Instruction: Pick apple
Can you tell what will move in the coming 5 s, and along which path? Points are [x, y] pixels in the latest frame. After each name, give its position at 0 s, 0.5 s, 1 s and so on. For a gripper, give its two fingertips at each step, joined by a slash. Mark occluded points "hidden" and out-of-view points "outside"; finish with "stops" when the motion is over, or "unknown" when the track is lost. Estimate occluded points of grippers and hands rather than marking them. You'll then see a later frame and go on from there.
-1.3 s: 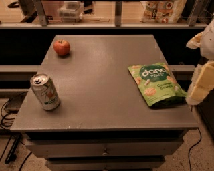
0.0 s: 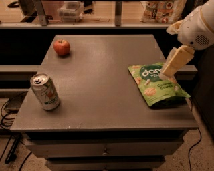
robot gripper with yellow fingers: [163, 77]/[168, 30] [159, 77]/[166, 33] [142, 72]/[154, 32] [122, 67]/[138, 32] [109, 65]/[126, 34] [98, 64]/[114, 36] [85, 63]/[102, 38] [75, 62]/[92, 39] [65, 61]/[82, 40] [56, 61]/[72, 39] [50, 60]/[65, 40]

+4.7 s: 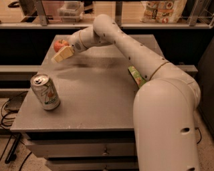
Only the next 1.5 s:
red apple: [62, 47] [59, 48] [56, 48] [57, 46]
robot gripper with yellow fingers: [53, 60]/[68, 39] [51, 58]/[61, 43] [52, 55]/[58, 44] [52, 53]/[58, 42]

